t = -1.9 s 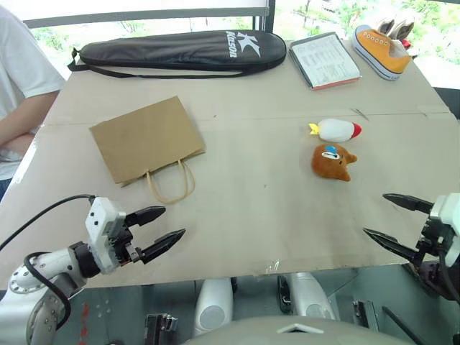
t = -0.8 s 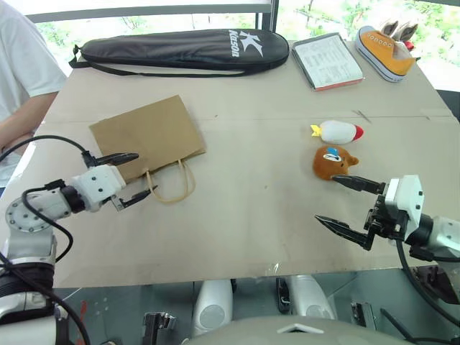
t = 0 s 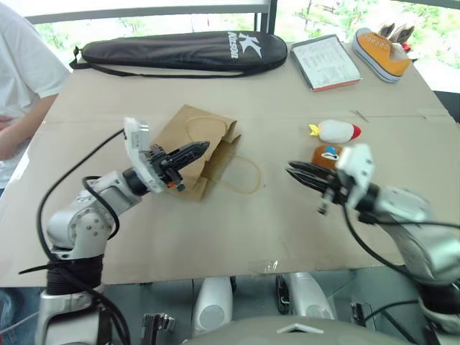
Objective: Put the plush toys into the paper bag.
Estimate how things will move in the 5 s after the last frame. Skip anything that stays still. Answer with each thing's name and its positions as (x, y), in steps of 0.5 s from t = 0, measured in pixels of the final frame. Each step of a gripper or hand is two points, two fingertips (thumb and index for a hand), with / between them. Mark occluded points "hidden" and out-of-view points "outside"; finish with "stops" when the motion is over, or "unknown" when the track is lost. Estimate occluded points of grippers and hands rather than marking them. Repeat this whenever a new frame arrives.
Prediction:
brown paper bag: (193, 152) (210, 162) (212, 164) (208, 162) (210, 158) (209, 160) (209, 159) (208, 157) (208, 159) (208, 161) (211, 157)
brown bear plush toy: (333, 162) (331, 162) (328, 162) (331, 162) (331, 162) (321, 152) (279, 117) (229, 151) (226, 157) (224, 164) (229, 157)
white chicken plush toy: (336, 130) (333, 131) (331, 131) (333, 131) (333, 131) (331, 131) (331, 131) (331, 131) (332, 131) (333, 131) (267, 137)
left gripper: (208, 142)/(210, 144) (231, 138)/(233, 141) (221, 127)/(222, 129) (207, 117)/(208, 120) (221, 125)/(222, 128) (224, 128)/(226, 131) (227, 128)/(229, 131) (231, 125)/(232, 128) (226, 127)/(228, 130) (222, 130)/(224, 133) (226, 123)/(228, 125)
right gripper: (288, 163)/(285, 169) (238, 159)/(238, 164) (218, 173)/(218, 178) (237, 161)/(236, 165) (298, 110)/(273, 137) (317, 144)/(309, 158) (278, 112)/(273, 121) (232, 144)/(230, 153) (280, 132)/(276, 145) (328, 119)/(323, 136) (267, 131)/(263, 141)
human hand: (12, 119)/(9, 126) outside (29, 121)/(33, 131) (21, 127)/(26, 137) (26, 111)/(32, 118) (10, 128)/(16, 134) (23, 129)/(27, 135) outside outside outside outside

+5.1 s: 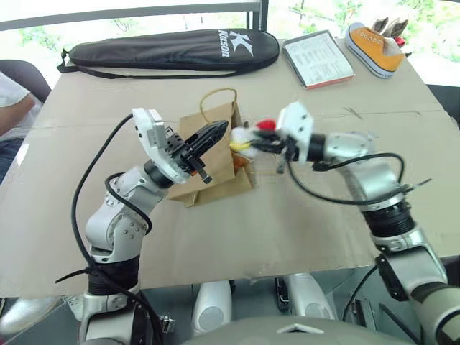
brown paper bag: (211, 157) (201, 156) (201, 155) (203, 158) (197, 155) (191, 155) (213, 141) (233, 136) (237, 131) (231, 128) (231, 126)
brown bear plush toy: (230, 156) (210, 157) (209, 156) (212, 158) (208, 157) (203, 155) (218, 149) (242, 139) (246, 132) (240, 130) hidden
white chicken plush toy: (249, 139) (227, 158) (235, 165) (234, 173) (234, 168) (230, 163) (234, 138) (237, 128) (231, 124) (224, 121) (223, 118)
left gripper: (227, 121)/(229, 124) (235, 127)/(236, 130) (219, 134)/(221, 137) (211, 131)/(212, 134) (187, 108)/(189, 111) (182, 103)/(184, 106) (183, 96)/(185, 99) (196, 94)/(198, 97) (200, 88)/(201, 91) (197, 99)/(205, 106) (198, 137)/(220, 152)
right gripper: (252, 133)/(247, 143) (216, 152)/(215, 163) (245, 147)/(243, 173) (271, 155)/(259, 175) (278, 170)/(265, 183) (259, 172)/(258, 175) (274, 93)/(272, 96) (286, 90)/(284, 93) (290, 98)/(289, 101) (278, 114)/(276, 118) (244, 146)/(242, 151)

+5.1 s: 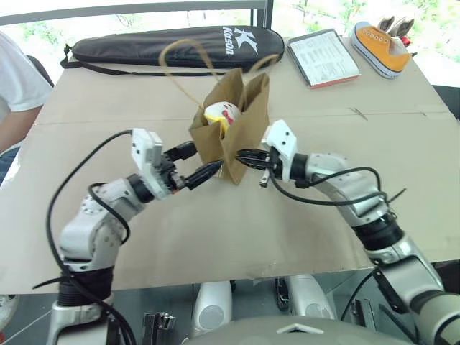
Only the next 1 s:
brown paper bag: (231, 125) (234, 119) (248, 118)
white chicken plush toy: (223, 118) (225, 109) (233, 105)
left gripper: (198, 144)/(224, 162) (203, 133)/(231, 147) (225, 138)/(228, 139)
right gripper: (237, 152)/(235, 157) (226, 155)/(224, 160) (261, 158)/(257, 169)

